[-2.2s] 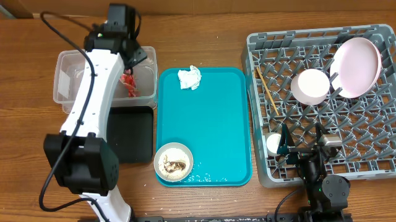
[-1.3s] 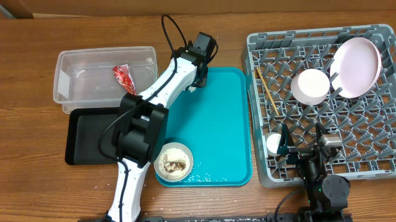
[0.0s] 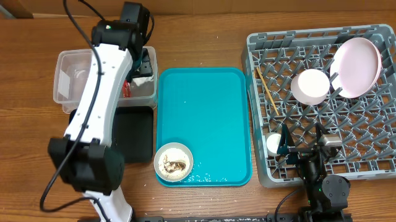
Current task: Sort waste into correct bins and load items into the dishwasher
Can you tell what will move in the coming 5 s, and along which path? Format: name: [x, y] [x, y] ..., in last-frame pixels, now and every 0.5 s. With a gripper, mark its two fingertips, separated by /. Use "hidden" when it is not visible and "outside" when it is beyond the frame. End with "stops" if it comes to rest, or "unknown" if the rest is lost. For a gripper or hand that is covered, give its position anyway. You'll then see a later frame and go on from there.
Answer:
grey-white bowl: [173, 162] [173, 162] [173, 162] [170, 159] [154, 147] [138, 134] [125, 125] [123, 125] [121, 126] [157, 112] [229, 75]
brown food scrap: [174, 165] [174, 165] [174, 165] [171, 164] [151, 156] [131, 149] [116, 144] [120, 146] [124, 148] [126, 149] hidden
white rice: [173, 163] [173, 163] [173, 163] [170, 161] [151, 154] [132, 147] [118, 142] [120, 142] stops
robot's left gripper: [121, 77]/[142, 73] [167, 118]/[187, 118] [186, 155]/[198, 155] [191, 161]/[192, 161] [195, 156]/[195, 156] [152, 120]/[153, 120] [133, 124]/[133, 124] [122, 123]/[122, 123] [118, 124]/[118, 124] [152, 125]/[152, 125] [240, 72]/[240, 72]

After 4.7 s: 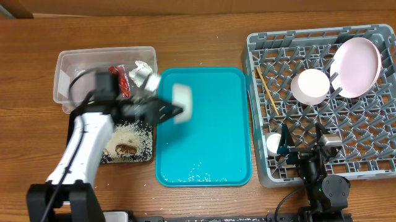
grey-white bowl: [182, 103] [261, 57] [283, 67] [294, 69] [303, 70] stops
robot's left gripper: [182, 109]/[182, 109] [265, 61]/[265, 62] [287, 60]/[289, 59] [291, 63]/[293, 62] [275, 63]/[283, 59] [226, 68]/[239, 70] [109, 63]/[150, 58] [75, 106]/[124, 99] [90, 101]/[136, 96] [101, 95]/[144, 91] [107, 92]/[149, 89]
robot's right gripper: [285, 125]/[317, 124] [285, 125]/[317, 124] [285, 125]/[317, 124] [285, 125]/[317, 124] [286, 125]/[317, 124] [286, 125]/[317, 124] [285, 125]/[317, 124] [277, 130]/[305, 125] [283, 96]/[316, 97] [313, 72]/[332, 86] [313, 78]/[323, 89]

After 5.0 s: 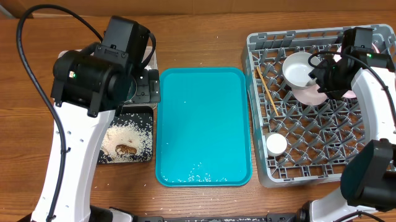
grey-white bowl: [303, 70] [307, 69] hidden [300, 57] [296, 63] [295, 65] [294, 61] [284, 66] [275, 74] hidden [269, 84]
robot's right gripper: [313, 78]/[323, 89] [321, 84]/[321, 85] [315, 65]/[316, 65] [314, 66]/[314, 66] [308, 71]/[308, 71] [306, 73]/[306, 73] [304, 66]/[304, 66] [298, 71]/[298, 71] [279, 84]/[291, 80] [272, 81]/[300, 79] [248, 67]/[292, 72]

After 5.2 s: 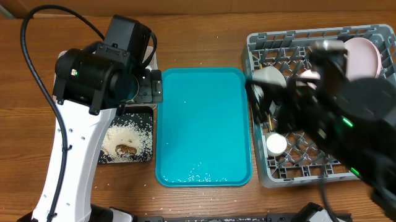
robot's left gripper: [111, 93]/[152, 90] [111, 93]/[152, 90] [111, 93]/[152, 90] [111, 93]/[152, 90] [111, 93]/[152, 90] [111, 93]/[152, 90] [111, 93]/[152, 90] [75, 71]/[121, 62] [81, 89]/[128, 96] [99, 118]/[139, 123] [107, 122]/[144, 127]
robot's right gripper: [249, 85]/[290, 82] [302, 103]/[350, 102] [333, 91]/[372, 109] [327, 107]/[361, 117] [319, 115]/[350, 123] [311, 120]/[341, 129] stops

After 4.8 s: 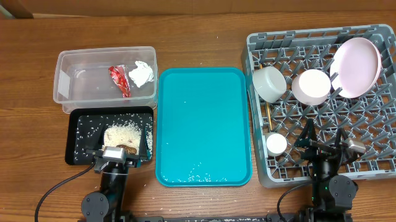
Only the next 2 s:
robot's left gripper: [106, 121]/[143, 126] [114, 128]/[147, 132] stops

